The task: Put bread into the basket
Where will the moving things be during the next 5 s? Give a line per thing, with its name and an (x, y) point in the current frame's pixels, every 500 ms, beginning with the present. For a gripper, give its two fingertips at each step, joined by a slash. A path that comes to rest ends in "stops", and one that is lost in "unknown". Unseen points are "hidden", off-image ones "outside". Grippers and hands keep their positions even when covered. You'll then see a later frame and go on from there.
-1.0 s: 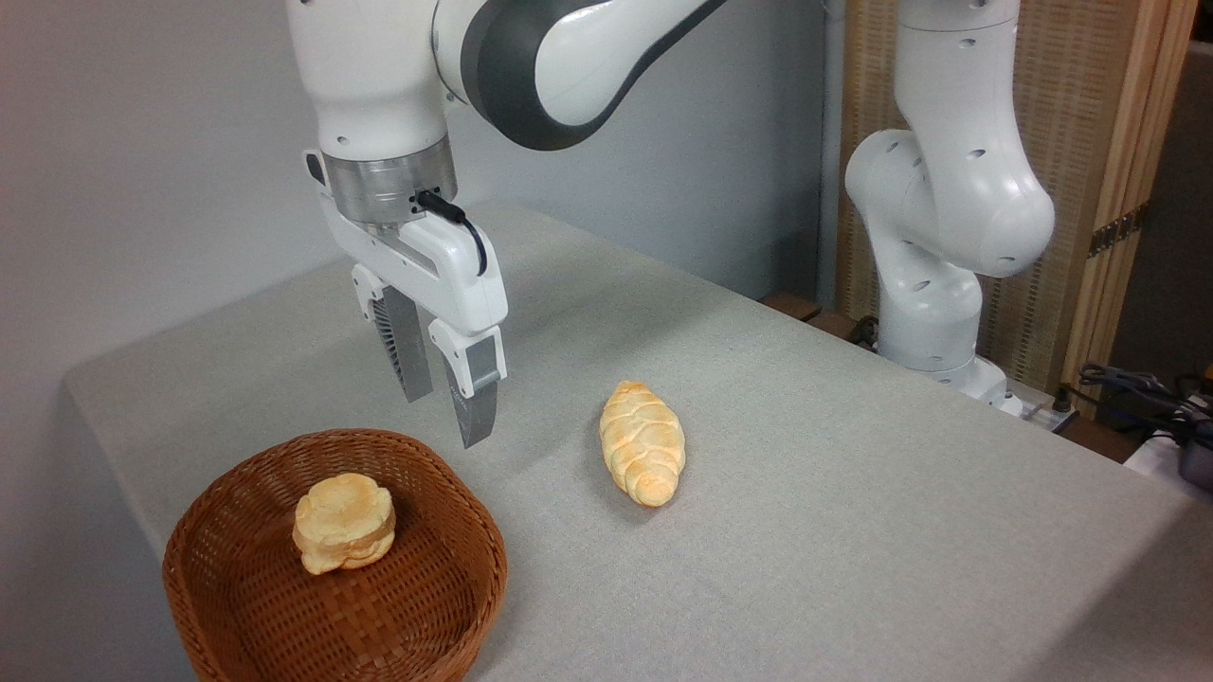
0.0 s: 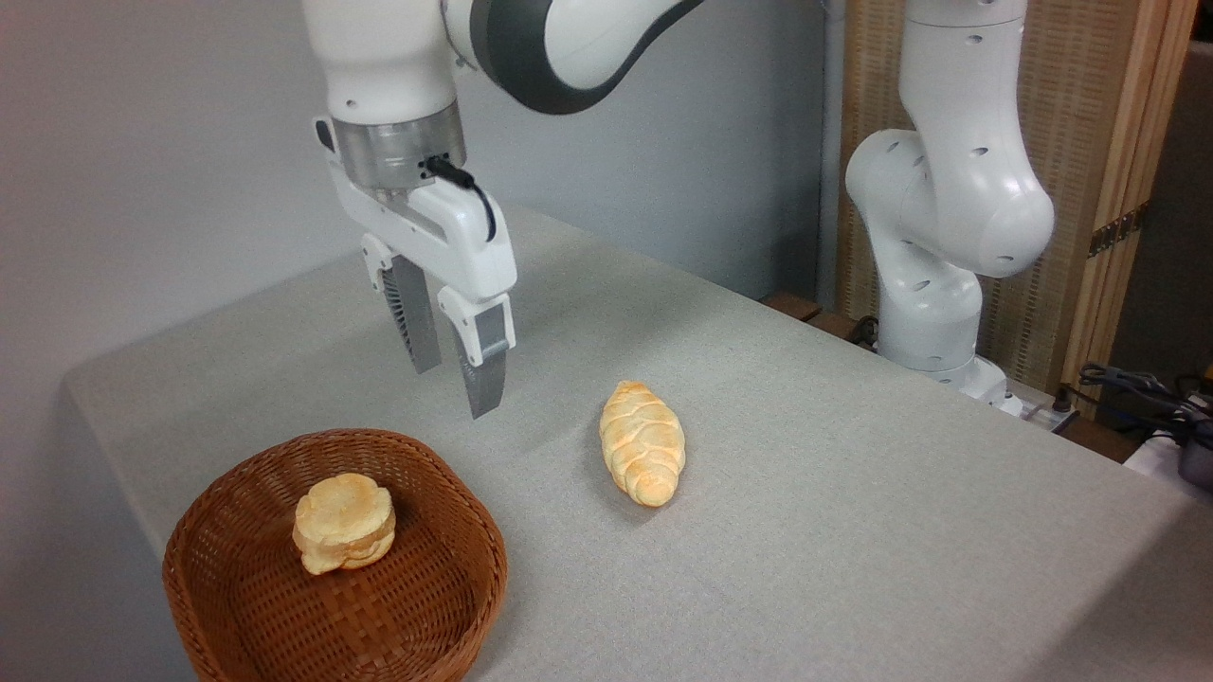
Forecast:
long golden croissant bread: (643, 443) (643, 443) (643, 443) (643, 443) (642, 444) (640, 447) (643, 451) (630, 444) (598, 428) (544, 415) (400, 418)
robot gripper: (426, 369)/(483, 415) (533, 385)/(599, 426) (582, 426)/(661, 455) (596, 427)/(676, 452) (604, 428)/(684, 449) (599, 434)/(675, 457) (605, 444)/(677, 467) (596, 436)/(658, 457) (570, 418)/(617, 436) (522, 404)/(556, 420) (382, 404)/(417, 426)

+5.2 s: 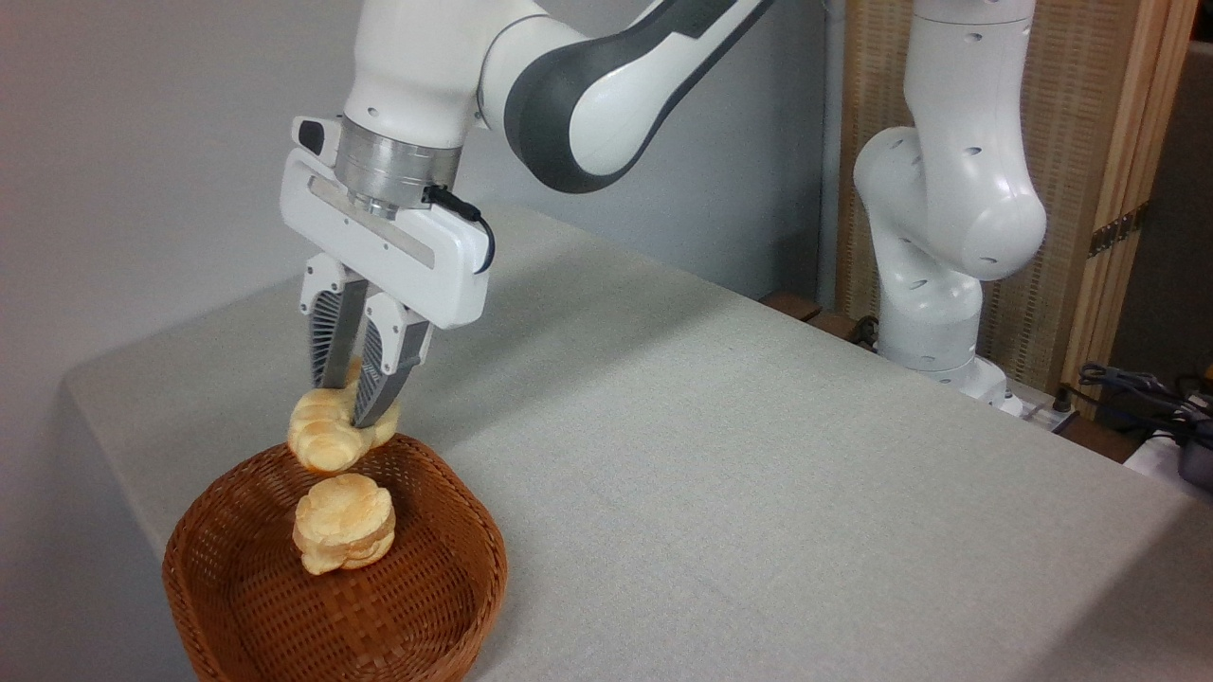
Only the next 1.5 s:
long golden croissant bread: (343, 419) (340, 463) (389, 536) (389, 536)
robot gripper: (326, 404)/(362, 428) (301, 421)/(352, 461) (293, 423)/(366, 474) (328, 358)/(404, 400)

